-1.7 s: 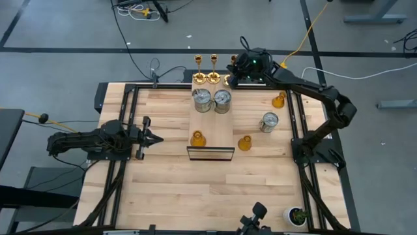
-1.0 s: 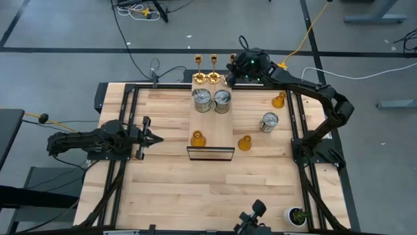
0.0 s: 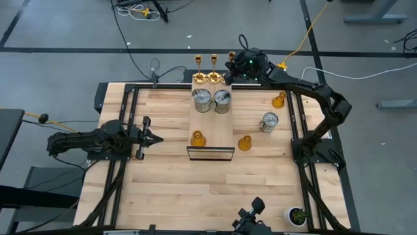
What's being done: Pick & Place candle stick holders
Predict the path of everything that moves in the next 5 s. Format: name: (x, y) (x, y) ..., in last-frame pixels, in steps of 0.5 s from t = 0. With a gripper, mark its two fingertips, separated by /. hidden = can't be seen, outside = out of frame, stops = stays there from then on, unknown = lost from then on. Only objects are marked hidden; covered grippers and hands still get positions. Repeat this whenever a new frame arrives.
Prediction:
robot's right gripper: (226, 64)/(226, 63) (226, 64)/(226, 64) (226, 64)/(227, 63) (224, 65)/(227, 63) (225, 69)/(231, 63) (229, 76)/(235, 70) (239, 77)/(241, 75) (239, 75)/(239, 75) (238, 78)/(238, 78) stops

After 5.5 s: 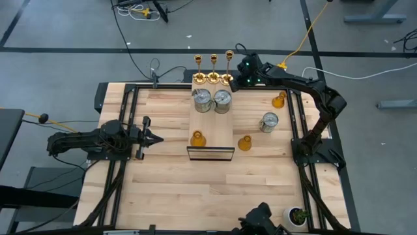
robot's right gripper: (233, 83)/(233, 83) (233, 82)/(233, 82) (234, 83)/(234, 83) (232, 85)/(232, 85) (232, 83)/(232, 83) (239, 80)/(239, 80) (240, 83)/(241, 82) (242, 95)/(243, 94) (245, 108)/(248, 103) (245, 119)/(247, 109) (247, 130)/(248, 118)

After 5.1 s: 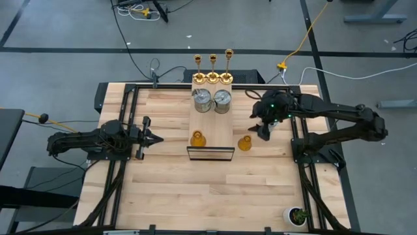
robot's right gripper: (248, 129)/(250, 118) (252, 123)/(256, 112) (253, 126)/(259, 114) (259, 122)/(269, 111) (265, 120)/(277, 110) (267, 126)/(278, 115) (270, 128)/(276, 114) (269, 127)/(271, 112) (267, 127)/(269, 112) stops

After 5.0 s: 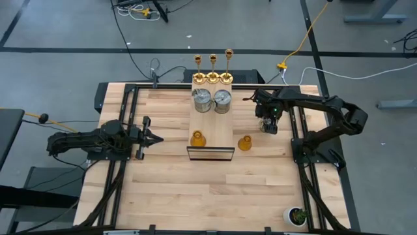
silver-lidded glass jar: (268, 122) (269, 122) (272, 122) (273, 120) (268, 117) (254, 117) (239, 121) (229, 124) stops
robot's right gripper: (267, 129)/(269, 115) (267, 129)/(270, 115) (272, 130)/(274, 117) (273, 126)/(275, 112) (271, 122)/(272, 107) (259, 123)/(258, 106) (244, 127)/(242, 111) (233, 132)/(231, 115) (227, 131)/(226, 115) (225, 131)/(224, 113) (225, 131)/(224, 113)

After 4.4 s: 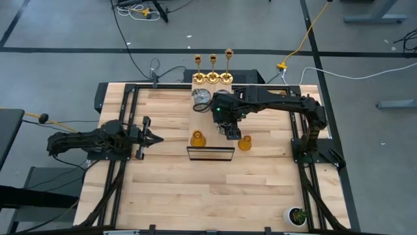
silver-lidded glass jar: (226, 124) (226, 124) (225, 124) (225, 123) (225, 123) (225, 123) (225, 123) (225, 123) (220, 123) (216, 122) (215, 122)
robot's right gripper: (226, 131)/(225, 114) (225, 131)/(224, 113) (224, 131)/(223, 113) (223, 130)/(223, 112) (223, 129)/(223, 111) (225, 126)/(225, 108) (237, 130)/(238, 114) (239, 131)/(239, 122) (230, 127)/(230, 125) (224, 125)/(224, 125) (227, 132)/(227, 132)

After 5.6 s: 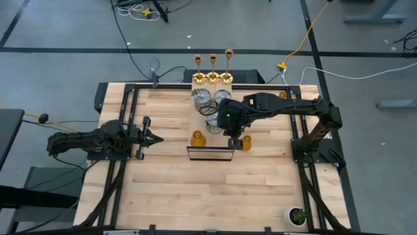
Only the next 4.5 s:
silver-lidded glass jar: (214, 122) (214, 122) (214, 121) (214, 121) (214, 121) (213, 118) (212, 115) stops
robot's right gripper: (225, 135)/(225, 135) (224, 136)/(224, 136) (218, 137)/(218, 137) (220, 131)/(220, 131) (218, 128)/(218, 127) (214, 123)/(214, 123) (214, 124)/(214, 124) (228, 122)/(228, 121) (236, 119)/(236, 118) (252, 129)/(252, 128)

